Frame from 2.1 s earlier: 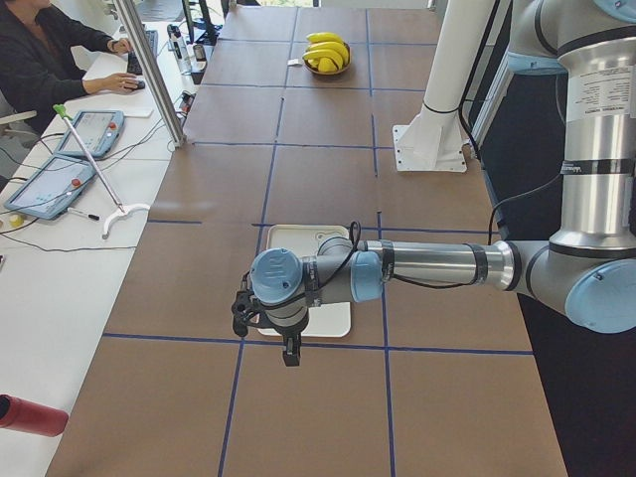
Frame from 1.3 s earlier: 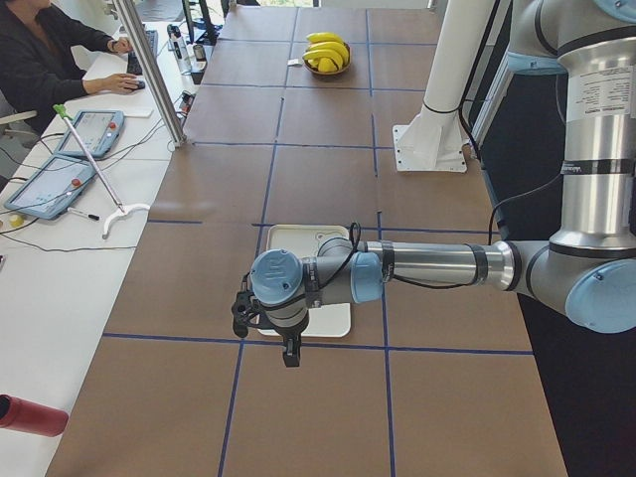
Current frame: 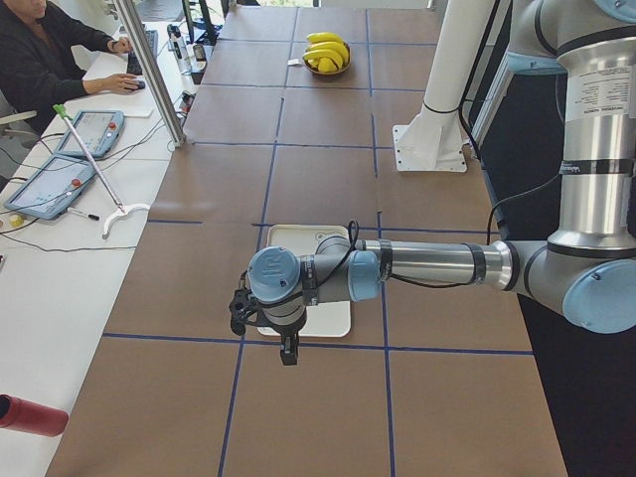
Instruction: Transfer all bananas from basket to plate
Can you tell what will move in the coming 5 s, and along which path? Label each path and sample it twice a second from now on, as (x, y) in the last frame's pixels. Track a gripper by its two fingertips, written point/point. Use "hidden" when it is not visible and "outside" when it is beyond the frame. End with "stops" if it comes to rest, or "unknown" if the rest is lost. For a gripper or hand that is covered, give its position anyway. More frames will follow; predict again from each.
robot's right gripper: (315, 1)/outside (315, 1)/outside (315, 1)/outside (315, 1)/outside (314, 1)/outside (313, 6)/outside (325, 12)/(322, 4) (333, 28)/(329, 20) (337, 38)/(333, 30) stops

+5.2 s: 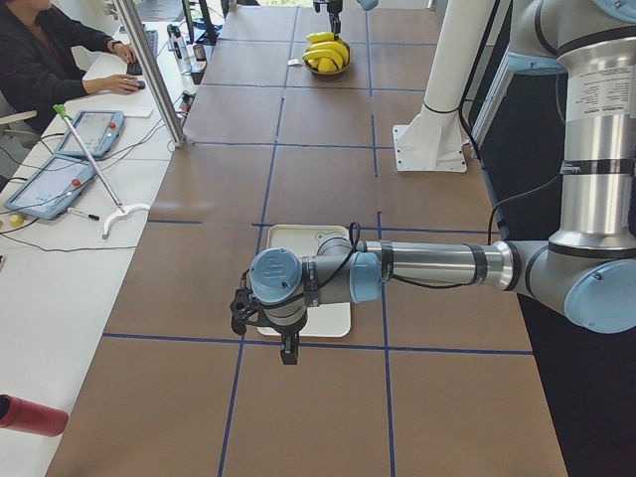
yellow banana: (325, 38) (325, 37) (325, 36) (325, 36) (321, 25) (316, 13) (309, 13) (298, 31) (299, 48) (314, 65) (329, 82)
robot's left gripper: (294, 355)/(296, 316) (294, 355)/(296, 316) (294, 354)/(296, 316) (293, 353)/(295, 315) (291, 350)/(293, 312) (287, 343)/(290, 306) (260, 302)/(265, 267) (251, 234)/(252, 204) (259, 175)/(254, 147) (272, 117)/(262, 90) (285, 90)/(275, 63)
robot's right gripper: (337, 41)/(334, 35) (336, 42)/(334, 36) (337, 43)/(334, 37) (337, 41)/(335, 38) (330, 26)/(329, 23) (320, 6)/(319, 4) (304, 14)/(303, 12) (303, 43)/(303, 42) (308, 62)/(308, 62) (316, 72)/(316, 74) (333, 83)/(332, 86)

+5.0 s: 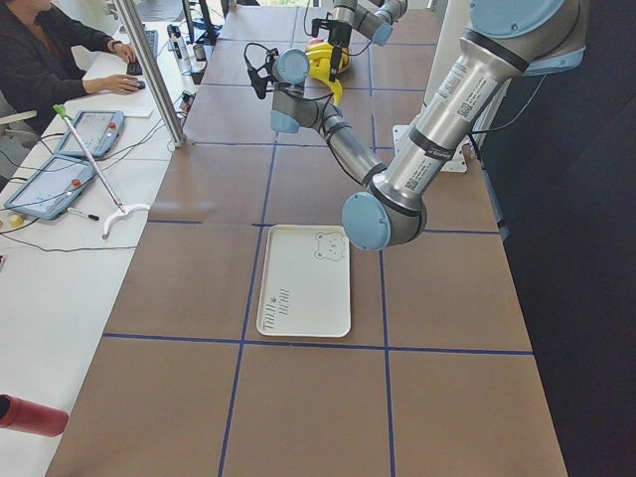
yellow banana: (330, 83) (333, 84) (336, 85) (337, 85) (338, 85) (333, 89) (308, 102) (298, 140) (298, 199) (299, 257) (299, 292)
robot's left gripper: (286, 89)/(276, 62) (303, 83)/(295, 57) (306, 85)/(302, 59) (311, 86)/(310, 60) (314, 80)/(314, 68) (315, 82)/(315, 71) (304, 96)/(303, 86) (284, 152)/(281, 142) (284, 231)/(280, 221) (285, 285)/(281, 275) (288, 300)/(283, 289)
robot's right gripper: (333, 83)/(333, 86) (335, 84)/(334, 87) (335, 84)/(334, 86) (334, 84)/(333, 86) (335, 83)/(334, 86) (336, 76)/(334, 83) (331, 64)/(329, 72) (311, 56)/(312, 61) (302, 58)/(304, 57) stops

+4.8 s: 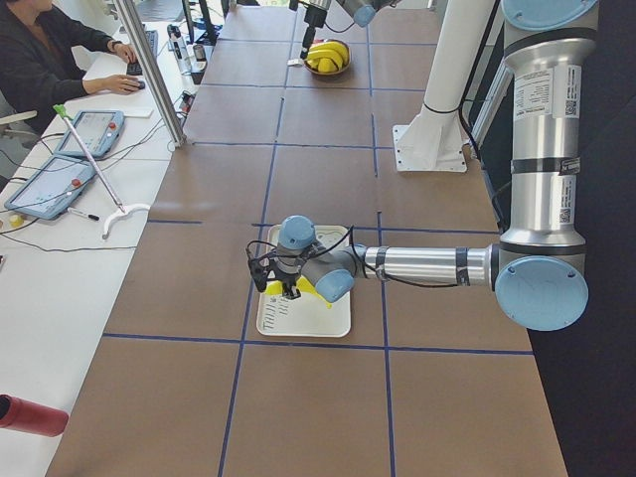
yellow banana: (299, 287) (298, 297) (297, 303) stops
robot's left gripper: (287, 296)/(283, 287) (289, 303)/(280, 281) (283, 295)/(273, 268) (278, 289)/(269, 261) (275, 285)/(266, 258) (282, 279)/(273, 252) (282, 269)/(274, 242) (280, 261)/(274, 232) stops
robot's right gripper: (302, 60)/(304, 59) (303, 60)/(305, 59) (303, 55)/(305, 52) (323, 47)/(322, 40) (330, 37)/(329, 32) (332, 36)/(332, 31) (333, 38)/(332, 33) (333, 39)/(333, 34) (336, 45)/(336, 39) (339, 50)/(339, 44) (339, 50)/(339, 47)

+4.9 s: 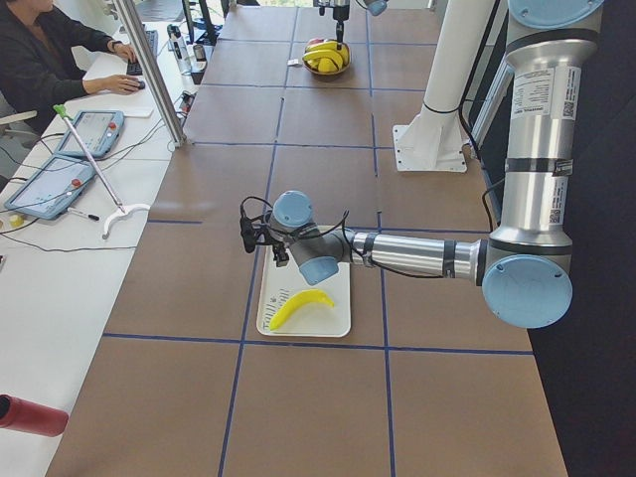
yellow banana: (332, 49) (328, 31) (320, 32) (311, 45) (304, 58) (312, 70) (321, 79) (330, 88) (331, 90) (332, 91) (327, 96)
robot's left gripper: (277, 259)/(271, 231) (277, 257)/(271, 229) (277, 256)/(271, 228) (269, 226)/(262, 198) (269, 174)/(261, 148) (281, 128)/(271, 103) (296, 106)/(286, 81) (313, 99)/(305, 74) (323, 98)/(315, 75) (320, 94)/(317, 84) (318, 96)/(315, 85)
robot's right gripper: (339, 51)/(339, 48) (335, 39)/(335, 37) (331, 22)/(331, 21) (316, 42)/(315, 41) (313, 62)/(313, 62) (321, 72)/(321, 73) (331, 86)/(331, 87) (335, 90)/(334, 91) (335, 90)/(334, 91) (336, 87)/(335, 89) (338, 79)/(336, 83)

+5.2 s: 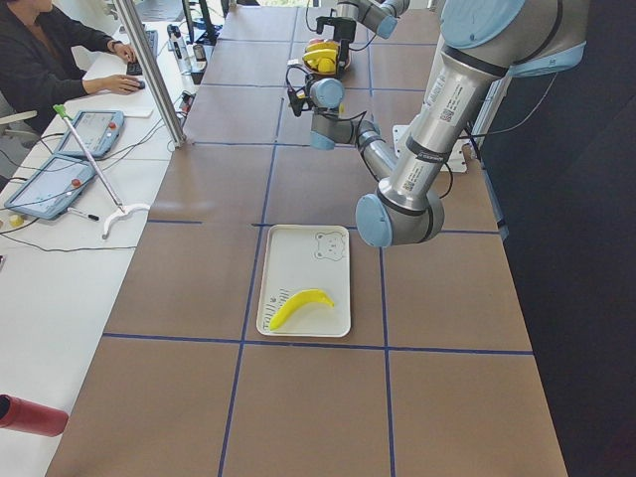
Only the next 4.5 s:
yellow banana: (325, 97) (305, 115) (302, 212) (303, 247) (304, 260) (305, 273) stops
robot's left gripper: (313, 101)/(309, 90) (287, 144)/(284, 134) (292, 225)/(290, 214) (303, 266)/(301, 254) (303, 275)/(301, 263) (305, 283)/(303, 257) (291, 261)/(287, 232) (277, 237)/(273, 207) (269, 230)/(265, 201) (269, 229)/(265, 200)
robot's right gripper: (340, 76)/(337, 80) (347, 64)/(344, 68) (341, 63)/(339, 66) (336, 64)/(336, 66) (336, 64)/(336, 66) (335, 63)/(335, 65) (331, 61)/(332, 60) (335, 54)/(334, 49) stops

